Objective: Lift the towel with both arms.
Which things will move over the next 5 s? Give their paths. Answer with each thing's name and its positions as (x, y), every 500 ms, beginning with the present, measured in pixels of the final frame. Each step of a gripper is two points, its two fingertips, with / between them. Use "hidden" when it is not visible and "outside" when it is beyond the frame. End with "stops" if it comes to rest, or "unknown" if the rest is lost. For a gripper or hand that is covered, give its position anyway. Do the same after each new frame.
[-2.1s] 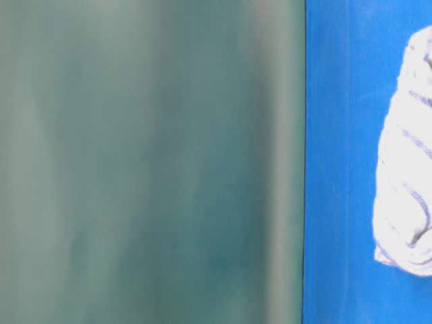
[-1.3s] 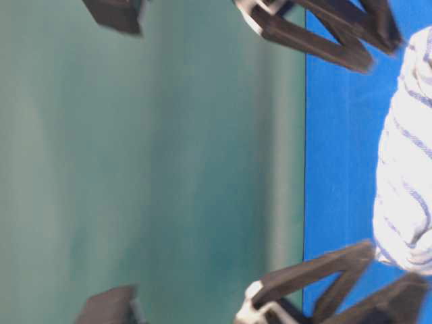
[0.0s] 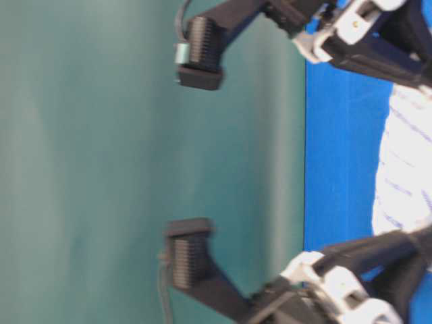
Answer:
white towel with blue stripes: (408, 162) (305, 176) (240, 180) (184, 181) (188, 171) (402, 122) (402, 122) (402, 122) (403, 122) (404, 123) (398, 125)
left gripper: (424, 236)/(431, 231) (230, 232)/(230, 238) outside outside outside (42, 261)/(46, 271) (218, 219)/(232, 237) (385, 210)/(424, 228) (431, 208)/(431, 231) (431, 210)/(431, 222) (409, 213)/(410, 220)
right gripper: (431, 88)/(431, 82) (228, 101)/(232, 96) outside outside outside outside (230, 47)/(241, 33) (384, 15)/(401, 0) (431, 23)/(431, 2) (431, 24)/(431, 13) (410, 28)/(411, 21)

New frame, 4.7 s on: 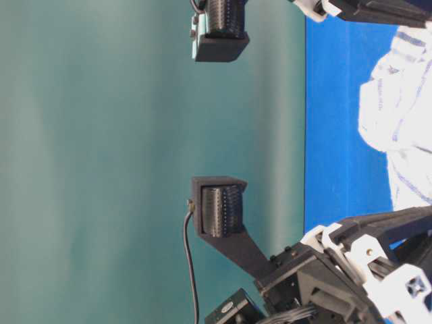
white towel with blue stripes: (404, 124) (382, 128) (189, 175) (65, 205) (67, 207) (331, 162) (372, 164) (403, 165) stops
left gripper: (431, 211)/(431, 218) (350, 211)/(352, 220) (140, 259)/(143, 266) (15, 287)/(19, 294) outside outside outside (226, 259)/(242, 288) (379, 271)/(413, 303) (430, 288)/(431, 314) (431, 295)/(431, 304)
right gripper: (431, 24)/(431, 18) (353, 37)/(357, 28) outside outside outside outside outside (237, 101)/(244, 96) (414, 116)/(420, 108) (431, 119)/(431, 109) (431, 119)/(431, 113)

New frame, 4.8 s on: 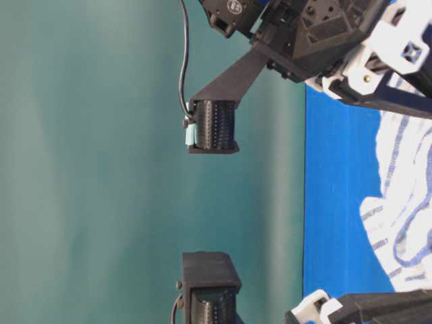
white towel with blue stripes: (403, 165) (403, 165) (335, 169) (201, 185) (120, 186) (121, 182) (349, 191) (397, 190) stops
left gripper: (431, 296)/(431, 306) (431, 294)/(431, 300) (251, 298)/(254, 306) (48, 314)/(52, 322) outside outside outside (56, 319)/(59, 323) (194, 304)/(199, 313) (330, 294)/(333, 306) (431, 286)/(431, 301)
right gripper: (431, 118)/(431, 111) (431, 121)/(431, 115) (248, 115)/(254, 110) (28, 103)/(33, 97) outside outside outside (26, 80)/(32, 72) (188, 88)/(195, 81) (331, 103)/(334, 92) (431, 119)/(431, 104)

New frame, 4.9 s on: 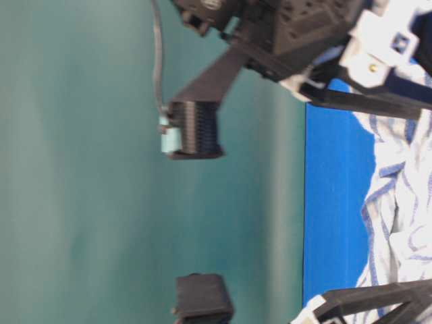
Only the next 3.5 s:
white towel with blue stripes: (398, 189) (399, 192) (396, 191) (303, 176) (144, 176) (91, 196) (95, 194) (361, 91)
left gripper: (431, 287)/(431, 302) (431, 284)/(431, 294) (425, 289)/(425, 296) (227, 296)/(229, 304) outside outside outside outside
right gripper: (431, 117)/(431, 101) (431, 127)/(431, 117) (425, 122)/(425, 116) (217, 109)/(223, 102) (9, 94)/(13, 88) outside outside outside

